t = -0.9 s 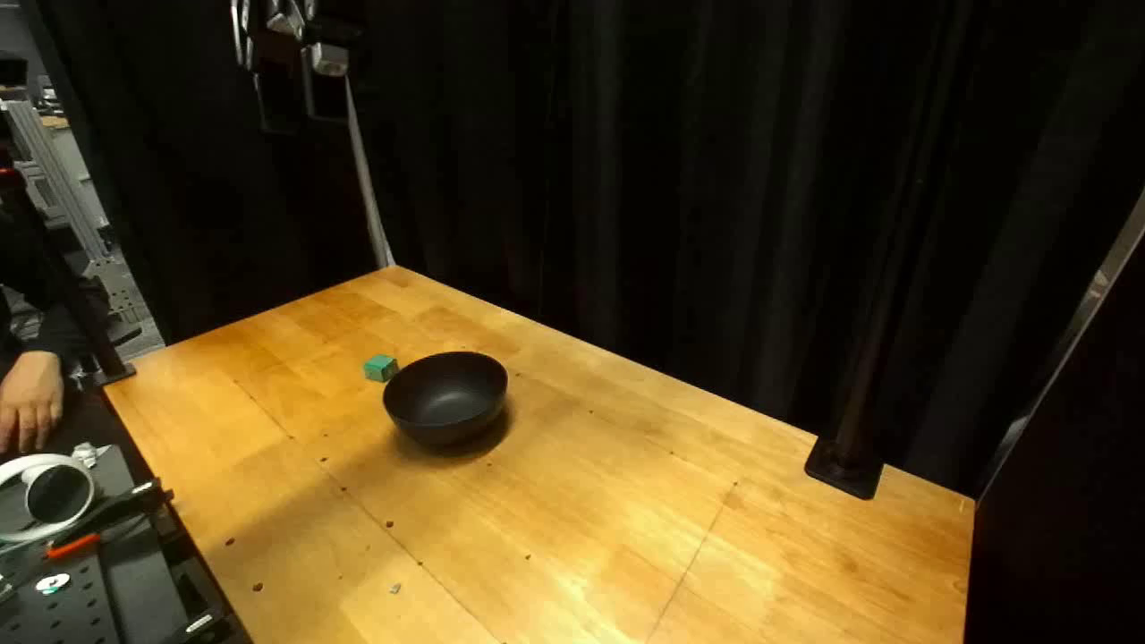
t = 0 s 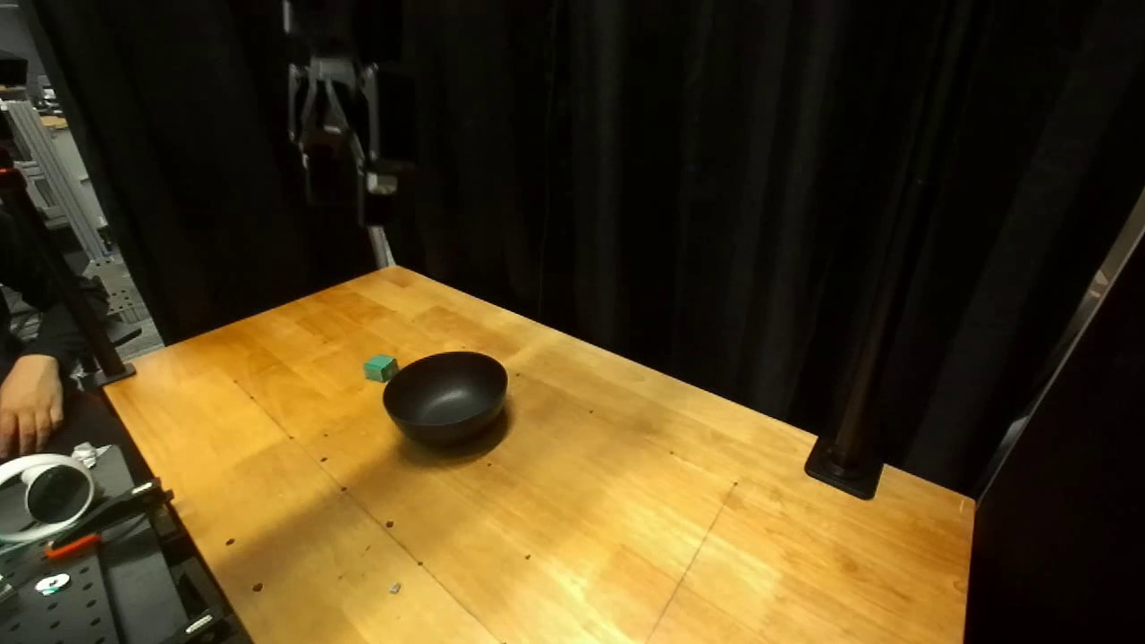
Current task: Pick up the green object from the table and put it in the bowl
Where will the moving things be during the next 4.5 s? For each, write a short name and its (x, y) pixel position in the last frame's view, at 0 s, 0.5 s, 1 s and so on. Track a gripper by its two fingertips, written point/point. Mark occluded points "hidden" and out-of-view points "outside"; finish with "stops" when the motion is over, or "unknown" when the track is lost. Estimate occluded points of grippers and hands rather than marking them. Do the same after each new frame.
green cube: (379, 368) (379, 368) (379, 368) (379, 368) (382, 370) (384, 369) (387, 366) (390, 363) (423, 344) (458, 323)
gripper: (375, 226)/(325, 207) (398, 316)/(347, 285) (376, 332)/(324, 310) (368, 356)/(319, 337) (371, 373)/(324, 357) (379, 379)/(332, 367) (400, 366)/(354, 356) (405, 367)/(377, 362) (428, 352)/(400, 347) (472, 317)/(444, 312)

